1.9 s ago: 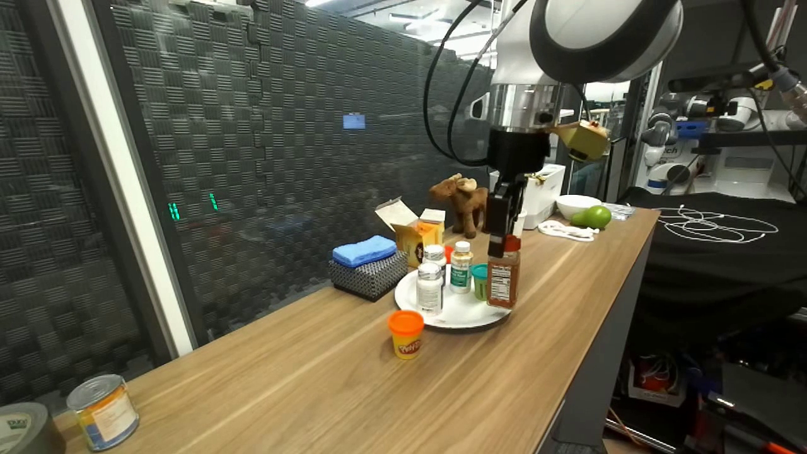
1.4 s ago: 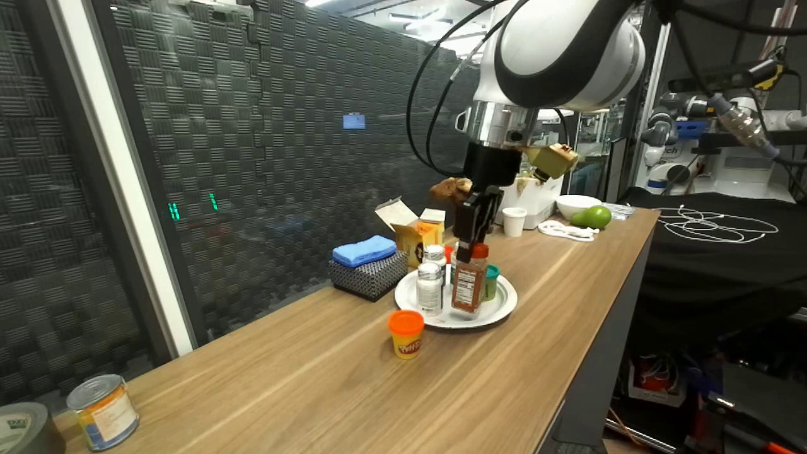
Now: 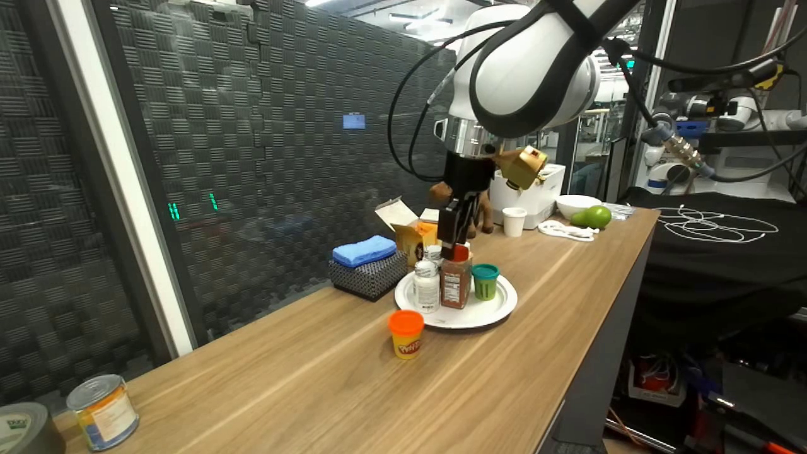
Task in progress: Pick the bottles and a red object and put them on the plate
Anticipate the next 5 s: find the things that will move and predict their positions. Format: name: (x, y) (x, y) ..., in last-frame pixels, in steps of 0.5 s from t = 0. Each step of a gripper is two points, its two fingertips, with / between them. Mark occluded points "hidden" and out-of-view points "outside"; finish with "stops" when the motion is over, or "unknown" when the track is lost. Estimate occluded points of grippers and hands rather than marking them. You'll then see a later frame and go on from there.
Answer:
yellow Play-Doh tub with orange lid: (406, 334) (406, 334) (406, 334) (406, 334) (406, 334) (406, 334) (406, 334) (406, 334) (405, 332) (401, 327) (417, 315)
gripper: (459, 244)/(448, 258) (461, 230)/(444, 251) (471, 229)/(454, 252) (474, 234)/(457, 259) (467, 239)/(442, 263) (459, 263)/(422, 292) (436, 287)/(394, 318) (426, 305)/(381, 334) (414, 324)/(379, 345) (405, 319)/(382, 330) (417, 309)/(394, 320)

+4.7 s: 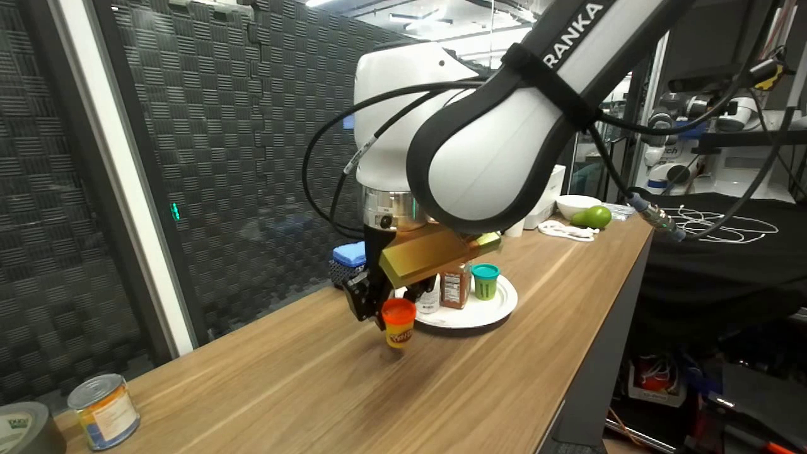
yellow Play-Doh tub with orange lid: (398, 323) (433, 307) (442, 303) (449, 299) stops
gripper: (403, 317)/(380, 328) (438, 302)/(414, 312) (458, 289)/(435, 294) (464, 285)/(441, 289) (462, 295)/(436, 300) (467, 290)/(419, 298) (464, 283)/(414, 293) (485, 252)/(434, 264) (505, 215)/(452, 225) (513, 221)/(462, 232) (515, 221)/(467, 221)

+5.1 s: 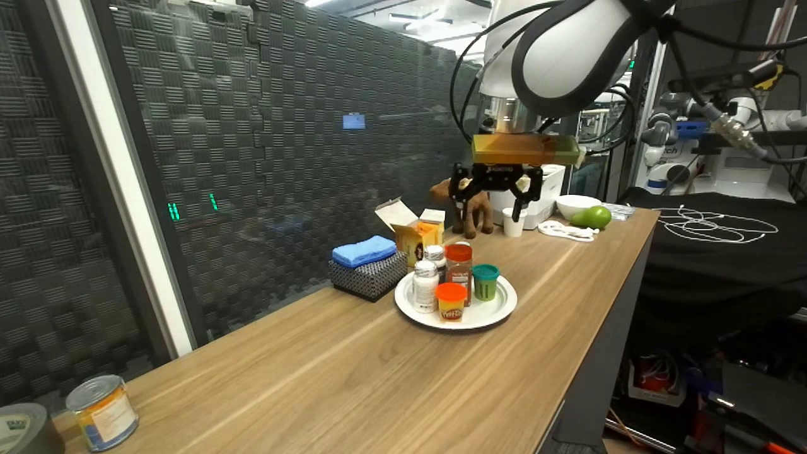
gripper: (513, 220)/(466, 219) (498, 224)/(454, 224) (484, 239)/(443, 240) (479, 249)/(440, 248) (475, 256)/(436, 256) (461, 255)/(437, 255) (456, 249)/(443, 249) (448, 245)/(447, 245) (459, 248)/(438, 248) (472, 254)/(435, 254) (472, 256)/(434, 255)

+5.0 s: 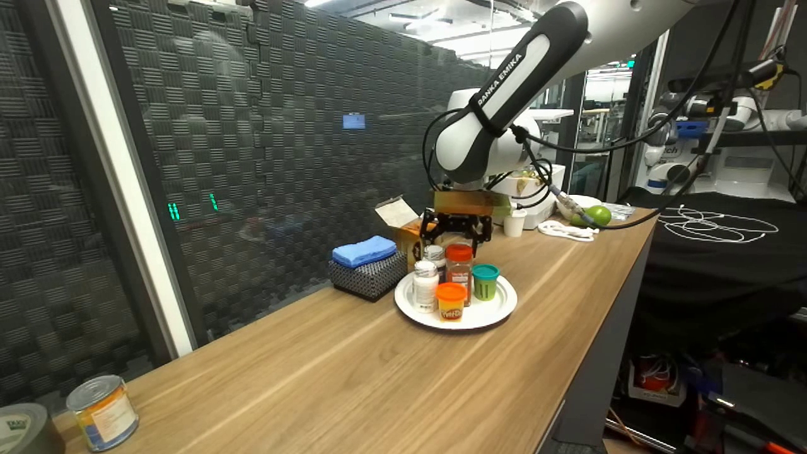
red ball: hidden hidden hidden hidden (472, 233) (482, 234) (492, 248) (496, 272) (504, 283) (496, 287) (483, 296)
gripper: (472, 256)/(434, 255) (469, 260)/(434, 256) (457, 259)/(436, 255) (461, 259)/(441, 255) (476, 245)/(456, 239) (496, 233)/(474, 226) (508, 240)/(483, 234) (514, 265)/(485, 261) (519, 281)/(490, 279) (510, 286)/(482, 285) (499, 286)/(465, 285)

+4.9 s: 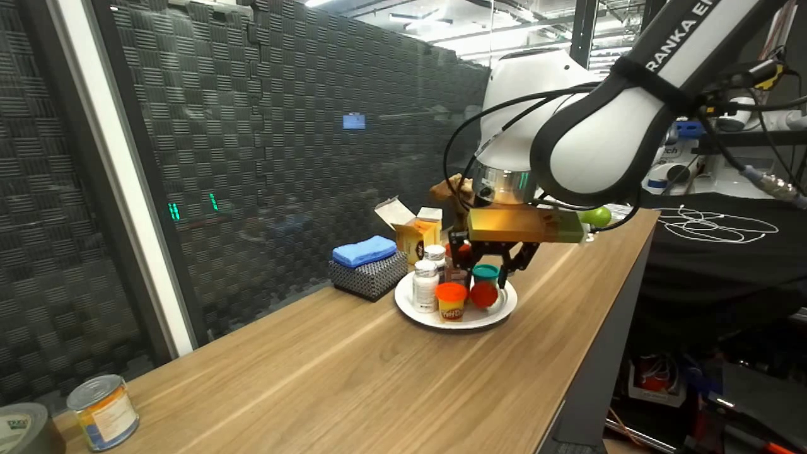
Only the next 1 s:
gripper: (498, 285)/(468, 285) (504, 275)/(455, 274) (536, 231)/(482, 234)

